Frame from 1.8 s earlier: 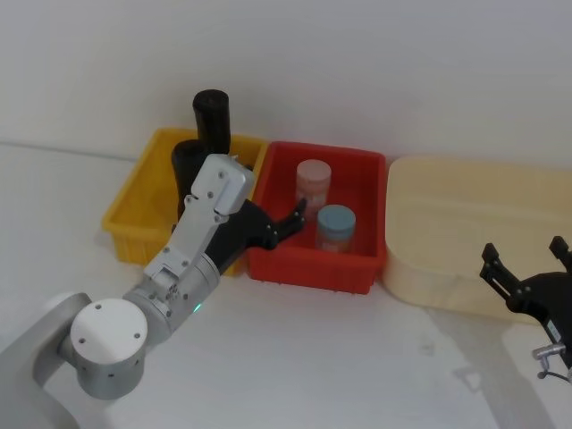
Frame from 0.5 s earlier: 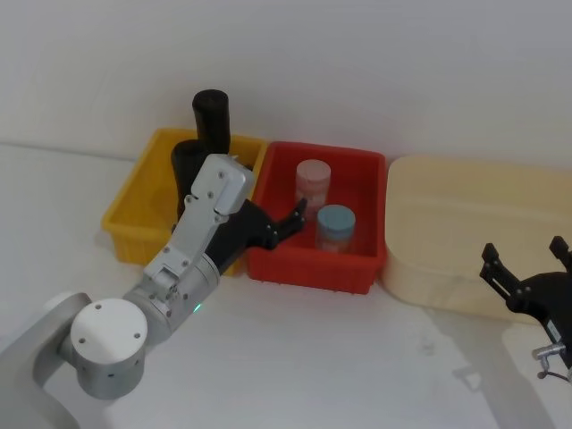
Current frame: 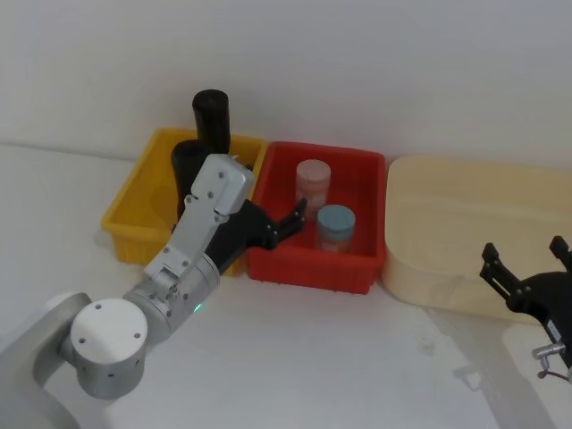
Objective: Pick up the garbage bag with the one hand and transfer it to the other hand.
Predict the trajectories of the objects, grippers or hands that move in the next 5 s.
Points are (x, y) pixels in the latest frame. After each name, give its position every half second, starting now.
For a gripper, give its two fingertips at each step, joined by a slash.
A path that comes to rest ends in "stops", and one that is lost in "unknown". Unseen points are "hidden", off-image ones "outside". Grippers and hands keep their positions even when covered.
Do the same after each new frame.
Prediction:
left gripper: (248, 167)/(303, 203) (229, 142)/(286, 180) (178, 121)/(238, 161) (109, 120)/(168, 156) (102, 134)/(156, 164) (125, 140)/(171, 170) (148, 145)/(187, 177) (172, 146)/(206, 178) (191, 140)/(225, 168) (202, 144)/(225, 164) (206, 147)/(221, 164)
right gripper: (489, 249)/(558, 242) (466, 222)/(529, 213) (432, 191)/(489, 181) (390, 169)/(443, 158) (372, 168)/(423, 155) (368, 167)/(419, 153) (364, 166)/(415, 151) (363, 164)/(414, 149) (368, 168)/(418, 153) (364, 181)/(411, 165) (350, 195)/(395, 177)

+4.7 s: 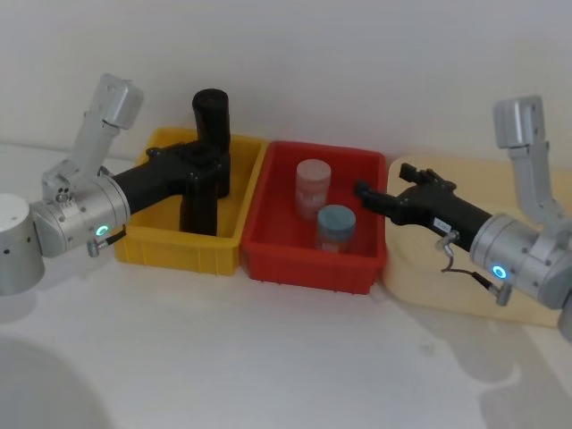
black garbage bag roll: (199, 190) (199, 190) (199, 190) (199, 190) (199, 190) (199, 190) (199, 190) (199, 190) (199, 190) (199, 190) (232, 143)
toothpick jar with blue lid: (335, 233) (335, 233) (335, 233) (335, 233) (335, 233) (335, 233) (335, 233) (335, 233) (335, 233) (335, 233) (375, 193)
left gripper: (206, 147)/(221, 164) (206, 147)/(221, 164) (206, 147)/(221, 164) (206, 147)/(221, 164) (206, 147)/(221, 164) (206, 147)/(221, 164) (206, 147)/(221, 164) (206, 147)/(221, 164) (206, 147)/(221, 164) (206, 147)/(221, 164) (240, 93)/(256, 109)
right gripper: (360, 188)/(406, 171) (343, 199)/(388, 180) (325, 211)/(370, 190) (308, 220)/(353, 198) (302, 223)/(346, 199) (305, 223)/(349, 199) (308, 226)/(351, 203) (311, 228)/(351, 205) (316, 224)/(341, 206) (316, 224)/(341, 206) (356, 183)/(388, 164)

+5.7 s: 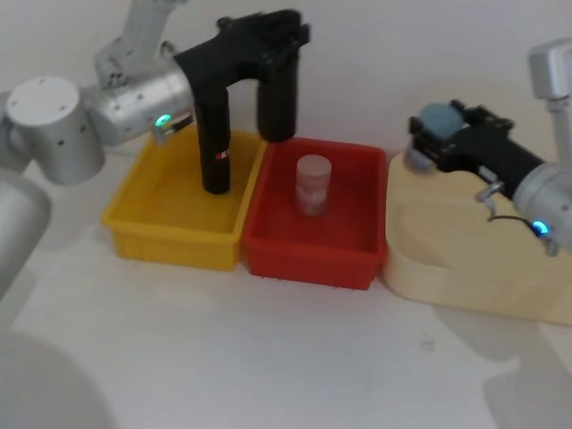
black garbage bag roll: (279, 76) (365, 69) (451, 67) (477, 76) (486, 78) stops
toothpick jar with blue lid: (432, 138) (496, 157) (555, 182) (552, 235) (551, 230) stops
left gripper: (287, 18)/(306, 33) (377, 8)/(395, 24) (468, 5)/(484, 21) (497, 14)/(514, 29) (507, 17)/(524, 33) stops
right gripper: (414, 124)/(454, 105) (480, 136)/(517, 119) (540, 153)/(570, 139) (539, 160)/(570, 143) (525, 137)/(570, 120) (502, 107)/(560, 88) (485, 107)/(541, 83) (471, 103)/(530, 83) (456, 96)/(516, 79) (448, 94)/(504, 77) (450, 92)/(496, 77)

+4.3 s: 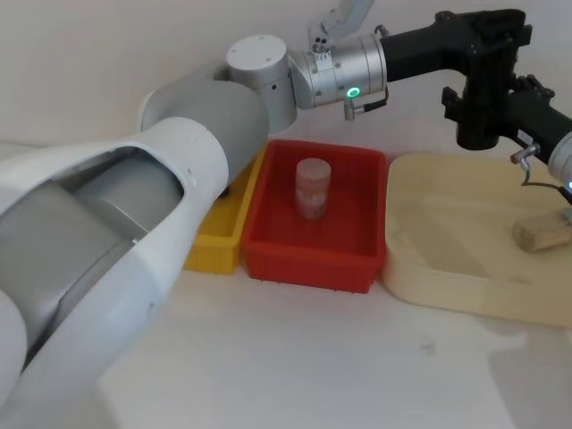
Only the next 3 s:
black garbage bag roll: (488, 79) (485, 80) (483, 80) (497, 79) (505, 89) (491, 143) (477, 197)
toothpick jar with blue lid: (551, 230) (551, 230) (552, 231) (552, 231) (553, 232) (559, 237) (564, 242)
left gripper: (510, 18)/(527, 34) (510, 18)/(527, 34) (510, 18)/(527, 34) (505, 13)/(532, 40) (501, 10)/(536, 44) stops
right gripper: (448, 95)/(507, 78) (450, 92)/(499, 77) (451, 90)/(492, 76) (465, 89)/(505, 75) (481, 90)/(521, 77) (503, 102)/(542, 87) (526, 115)/(563, 97)

